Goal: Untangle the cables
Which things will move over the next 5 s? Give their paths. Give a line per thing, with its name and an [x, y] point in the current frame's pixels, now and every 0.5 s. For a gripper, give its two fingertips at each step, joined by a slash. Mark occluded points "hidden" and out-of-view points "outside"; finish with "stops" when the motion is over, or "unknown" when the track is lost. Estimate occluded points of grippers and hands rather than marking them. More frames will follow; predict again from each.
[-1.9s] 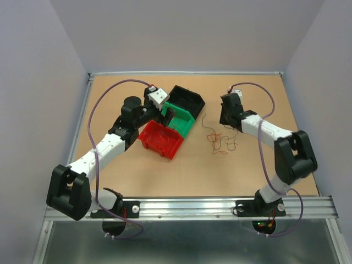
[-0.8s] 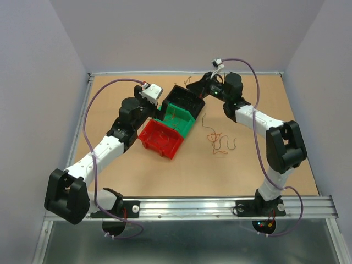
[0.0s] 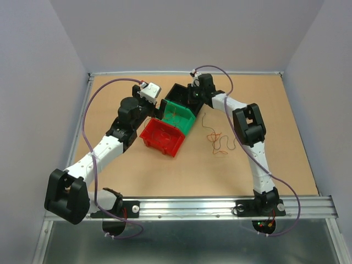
thin orange cable: [217, 142] [217, 142] [217, 142] [217, 142] [214, 145] [203, 138] [192, 145] [190, 147] [190, 145] [188, 133] [178, 114]
robot's right gripper: [182, 101]/[182, 101] [184, 102]/[185, 102] [185, 95]/[198, 93] [209, 124]/[222, 122] [215, 132]/[215, 132] [210, 122]/[210, 122] [188, 122]/[198, 115] [187, 146]/[200, 136] [186, 149]/[198, 140] [192, 130]/[192, 130] [185, 117]/[185, 117]

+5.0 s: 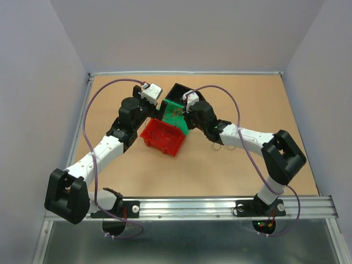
thin brown cable: [219, 137] [219, 137] [219, 137] [219, 137] [219, 137] [215, 140] [204, 132] [177, 127] [158, 129] [161, 132] [162, 132]
robot's left gripper: [149, 94]/[166, 104] [145, 92]/[163, 101] [145, 92]/[163, 101] [146, 93]/[164, 102] [147, 93]/[164, 102] [147, 93]/[164, 102] [147, 93]/[164, 102] [135, 88]/[154, 95] [131, 88]/[150, 93] stops
robot's right gripper: [185, 117]/[185, 117] [176, 118]/[177, 117] [179, 120]/[192, 112] [209, 125]/[227, 122] [213, 134]/[231, 133] [215, 139]/[215, 139] [197, 123]/[197, 123] [170, 127]/[170, 127] [159, 131]/[159, 131] [163, 142]/[168, 135] [168, 134]/[180, 124]

